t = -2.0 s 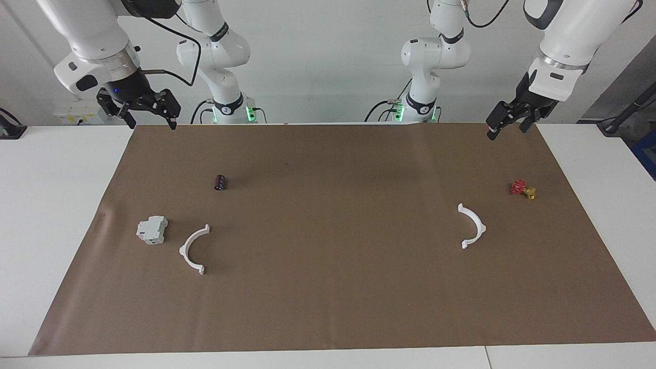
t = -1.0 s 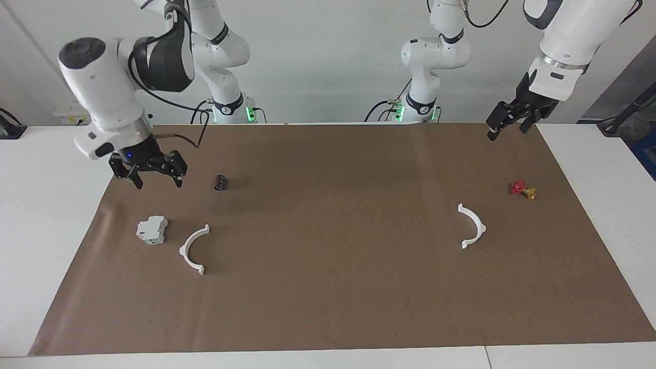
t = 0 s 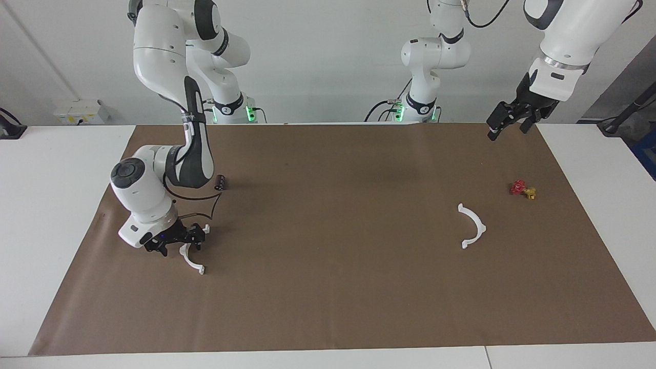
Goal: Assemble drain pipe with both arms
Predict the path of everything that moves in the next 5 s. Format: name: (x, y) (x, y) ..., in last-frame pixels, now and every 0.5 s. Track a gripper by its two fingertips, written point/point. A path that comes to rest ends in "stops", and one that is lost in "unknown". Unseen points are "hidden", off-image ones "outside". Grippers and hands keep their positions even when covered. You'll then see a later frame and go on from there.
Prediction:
white half-ring pipe clamp: (194, 249) (194, 249) (226, 240) (282, 229) (317, 222) (321, 222) stops
robot's left gripper: (494, 137)/(524, 130) (494, 137)/(524, 130) (494, 137)/(524, 130) (494, 137)/(524, 130) (494, 137)/(524, 130) (494, 137)/(524, 130) (494, 137)/(524, 130) (492, 137)/(522, 130) (492, 137)/(522, 130) (492, 145)/(522, 138) (487, 178)/(514, 171)
robot's right gripper: (166, 254)/(197, 248) (178, 253)/(192, 251) (195, 250)/(202, 248) (276, 229)/(282, 229) (307, 225)/(313, 225) (308, 225)/(314, 225) (308, 224)/(315, 223) (304, 223)/(321, 222) (239, 192)/(272, 195) (118, 151)/(157, 153) (124, 147)/(161, 148)

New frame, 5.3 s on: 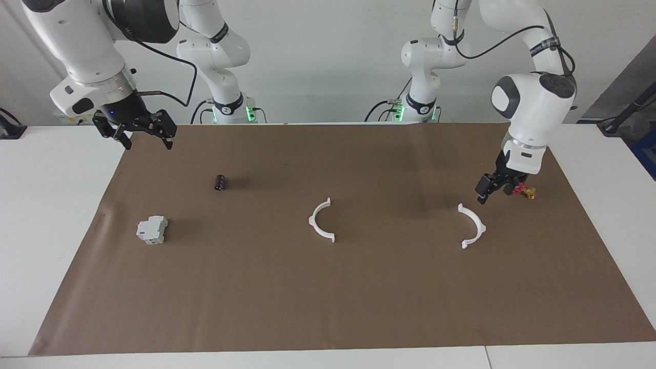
white half-ring pipe clamp: (473, 225) (473, 225) (473, 225) (473, 225) (470, 228) (454, 230) (411, 227) (365, 224) (354, 227) (346, 222) (344, 220)
robot's left gripper: (483, 203)/(507, 194) (470, 222)/(490, 210) (465, 226)/(484, 215) (464, 226)/(483, 214) (468, 225)/(477, 220) (469, 223)/(470, 222) (405, 219)/(406, 218) (362, 217)/(363, 216) (352, 218)/(354, 216) (347, 214)/(348, 213) (344, 212)/(346, 211)
robot's right gripper: (130, 146)/(168, 146) (142, 137)/(180, 136) (139, 134)/(177, 133) stops

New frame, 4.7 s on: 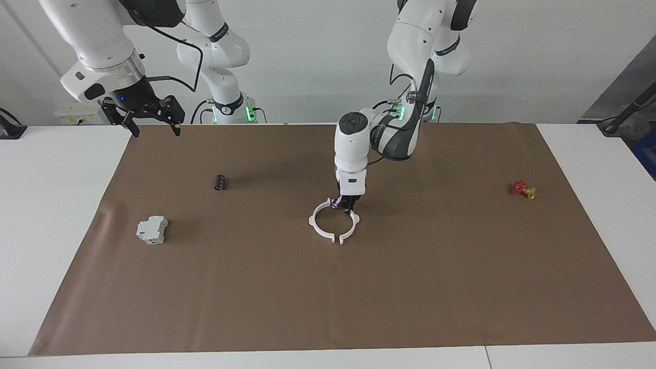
robot's left gripper: (347, 214)/(348, 212) (344, 212)/(346, 211) (344, 211)/(346, 210) (343, 212)/(344, 210) (340, 214)/(347, 208) (335, 216)/(354, 201) (354, 212)/(374, 196) (427, 178)/(454, 166) (496, 156)/(526, 147) (504, 147)/(536, 139) (497, 132)/(531, 128)

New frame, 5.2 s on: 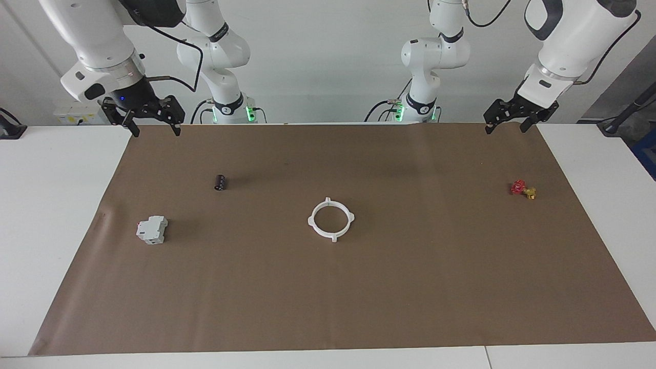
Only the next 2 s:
robot's left gripper: (490, 131)/(522, 129) (488, 134)/(520, 132) (497, 146)/(530, 144) stops

